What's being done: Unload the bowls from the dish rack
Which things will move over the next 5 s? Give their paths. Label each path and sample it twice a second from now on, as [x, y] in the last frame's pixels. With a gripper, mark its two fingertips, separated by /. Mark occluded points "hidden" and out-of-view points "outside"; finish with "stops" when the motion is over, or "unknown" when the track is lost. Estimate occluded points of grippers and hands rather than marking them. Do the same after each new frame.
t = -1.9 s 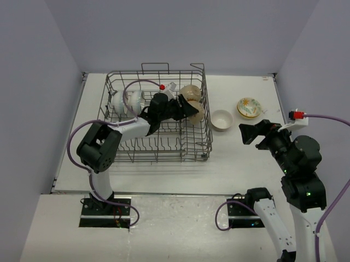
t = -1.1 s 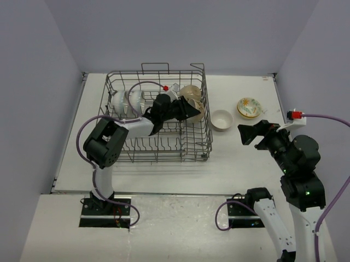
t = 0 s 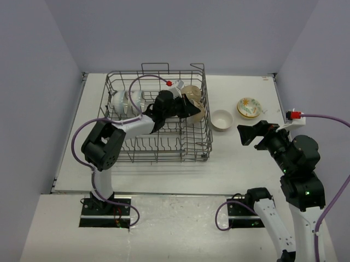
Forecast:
beige bowl: [195, 111] [195, 107] [194, 100] [199, 113] [198, 120] [204, 124] [223, 106] [221, 111] [220, 113] [221, 115] [222, 117]
robot's left gripper: [199, 111]/[200, 111] [200, 107]/[200, 107] [196, 101]/[197, 102] [203, 125]/[203, 125] [206, 137]/[206, 138] [211, 142]/[212, 143] [186, 111]/[203, 133] [110, 121]/[134, 121] [122, 127]/[147, 129] [136, 127]/[159, 132] [137, 126]/[160, 130]
robot's right gripper: [239, 125]/[259, 126] [239, 125]/[258, 126] [233, 111]/[253, 112] [207, 96]/[229, 93] [206, 116]/[219, 111] [215, 124]/[217, 123] [235, 106]/[236, 106] [232, 111]/[233, 111] [229, 116]/[230, 116] [230, 117]/[231, 118] [228, 117]/[235, 119]

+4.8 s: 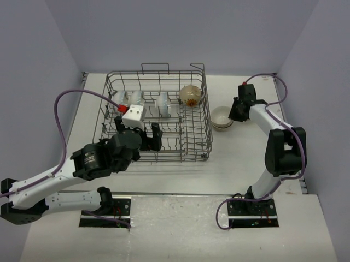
robot's left gripper: [138, 127]/[161, 131] [140, 127]/[163, 132] [146, 127]/[168, 132] [153, 111]/[173, 113] [178, 95]/[194, 93] [177, 100]/[193, 96] [179, 100]/[194, 95] [182, 99]/[196, 94] [182, 96]/[196, 91] [185, 96]/[198, 92] [187, 96]/[197, 93]
robot's right gripper: [230, 118]/[233, 119] [231, 119]/[235, 121] [232, 121]/[234, 121] [232, 111]/[247, 117] [235, 110]/[253, 115] [232, 120]/[249, 122] [232, 122]/[249, 123] stops

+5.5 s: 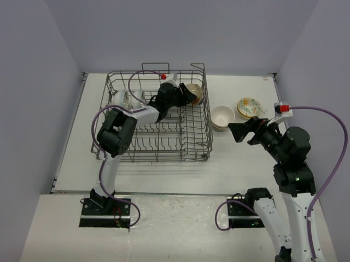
beige bowl with orange flower: [192, 94] [192, 94] [193, 93] [193, 91] [193, 89] [194, 89] [194, 88] [193, 89] [191, 90] [190, 91] [188, 87]
robot's left gripper: [190, 99]/[196, 97] [191, 100]/[195, 98] [193, 95]/[194, 95] [195, 86]/[198, 85] [194, 91]/[200, 90] [190, 91]/[196, 91] [194, 86]/[200, 86] [199, 89]/[200, 89] [197, 91]/[198, 91] [194, 91]/[195, 91] [194, 90]/[195, 90]

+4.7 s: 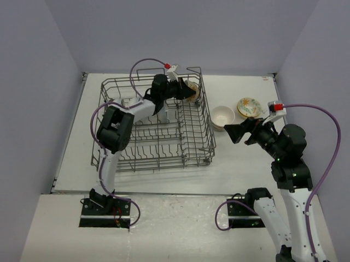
beige bowl with orange flower: [190, 91] [187, 84] [190, 84] [199, 118] [201, 129] [198, 128] [226, 98] [228, 102] [222, 113] stops
robot's left gripper: [194, 92]/[195, 92] [192, 85]/[192, 85] [196, 93]/[196, 93] [209, 142]/[209, 143] [204, 146]/[204, 147] [203, 142]/[204, 146] [165, 105]/[186, 123] [100, 112]/[124, 110] [110, 121]/[132, 121] [113, 121]/[135, 122] [114, 122]/[135, 123]
robot's right gripper: [226, 125]/[242, 123] [226, 125]/[242, 123] [224, 112]/[242, 111] [209, 104]/[230, 100] [208, 130]/[215, 127] [207, 126]/[209, 126] [237, 98]/[238, 98] [234, 109]/[235, 109] [231, 114]/[232, 114] [233, 116]/[234, 116] [230, 113]/[239, 116]

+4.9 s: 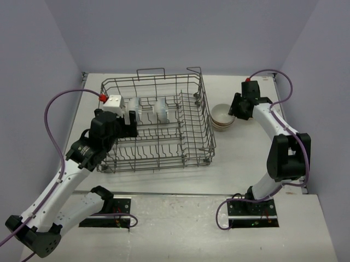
robot's left gripper: [114, 121]/[136, 123] [111, 121]/[133, 121] [90, 122]/[111, 115] [73, 127]/[93, 115] [78, 126]/[99, 116] [81, 125]/[101, 115] stops
robot's right gripper: [230, 114]/[238, 117] [233, 107]/[248, 113] [214, 87]/[233, 88] [158, 89]/[173, 90] [163, 105]/[172, 105] [161, 105]/[167, 106] [160, 105]/[164, 106] [159, 107]/[162, 108] [159, 107]/[161, 108] [161, 106]/[162, 107] [159, 101]/[160, 102]

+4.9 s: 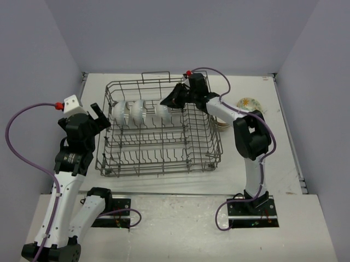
white bowl: [163, 110] [159, 100] [165, 91] [248, 92] [260, 136] [259, 141] stops
robot's right gripper: [161, 104]/[162, 104] [157, 93]/[158, 94] [164, 88]/[164, 89] [234, 81]/[235, 81] [249, 133]/[250, 133] [247, 138]/[247, 138] [244, 133]/[254, 137] [219, 93]/[233, 95] [139, 100]/[152, 102] [139, 106]/[149, 107] [136, 108]/[143, 111]

